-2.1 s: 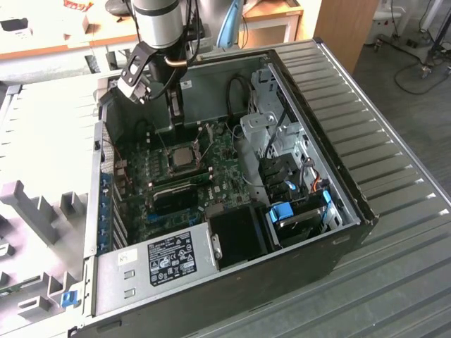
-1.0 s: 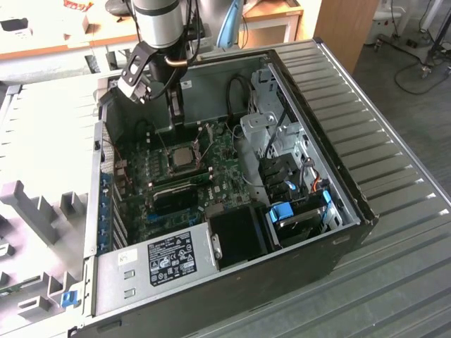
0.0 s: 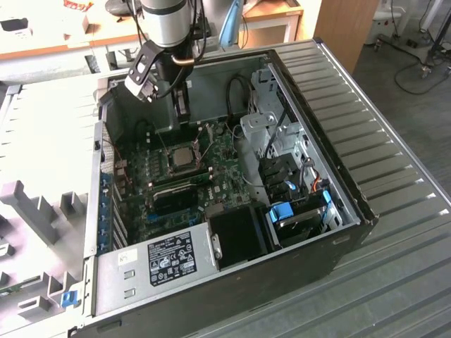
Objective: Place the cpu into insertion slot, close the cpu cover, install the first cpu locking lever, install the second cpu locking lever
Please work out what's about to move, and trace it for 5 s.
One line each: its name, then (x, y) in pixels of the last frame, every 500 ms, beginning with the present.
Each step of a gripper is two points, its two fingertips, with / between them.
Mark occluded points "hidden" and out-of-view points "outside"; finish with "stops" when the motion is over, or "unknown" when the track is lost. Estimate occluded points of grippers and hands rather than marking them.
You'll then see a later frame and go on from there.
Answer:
black robot gripper: (187, 136)/(185, 132) (190, 135)/(189, 131) (194, 134)/(192, 130) (198, 132)/(197, 129) (202, 130)/(200, 127) (206, 129)/(205, 125) (210, 128)/(209, 124) (214, 127)/(213, 123) (217, 127)/(216, 124) (220, 128)/(219, 124) (220, 129)/(219, 126)

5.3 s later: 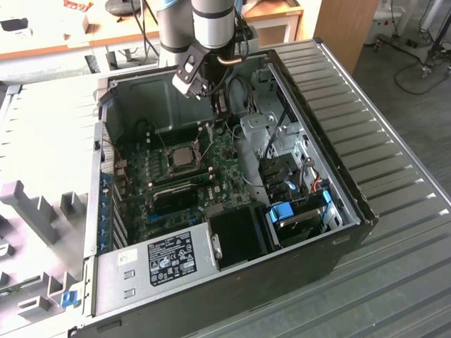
metal CPU socket cover: (204, 142) (204, 142) (204, 142) (203, 142) (201, 141) (200, 141) (199, 141) (197, 141) (196, 141) stops
black robot gripper: (221, 130)/(219, 127) (220, 132)/(219, 129) (220, 134)/(219, 131) (218, 136)/(216, 132) (214, 137)/(213, 133) (211, 138)/(209, 134) (208, 139)/(207, 136) (206, 140)/(204, 137) (203, 142)/(202, 138) (201, 143)/(199, 139) (199, 143)/(198, 140)

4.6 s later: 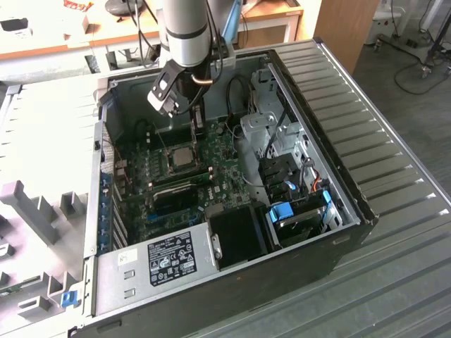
metal CPU socket cover: (195, 142) (193, 142) (192, 143) (191, 144) (190, 144) (189, 145) (188, 147) (187, 148) stops
black robot gripper: (200, 143)/(199, 139) (199, 143)/(197, 140) (197, 144)/(196, 140) (196, 144)/(195, 141) (195, 145)/(193, 141) (193, 146)/(192, 142) (192, 146)/(190, 143) (190, 147)/(189, 144) stops

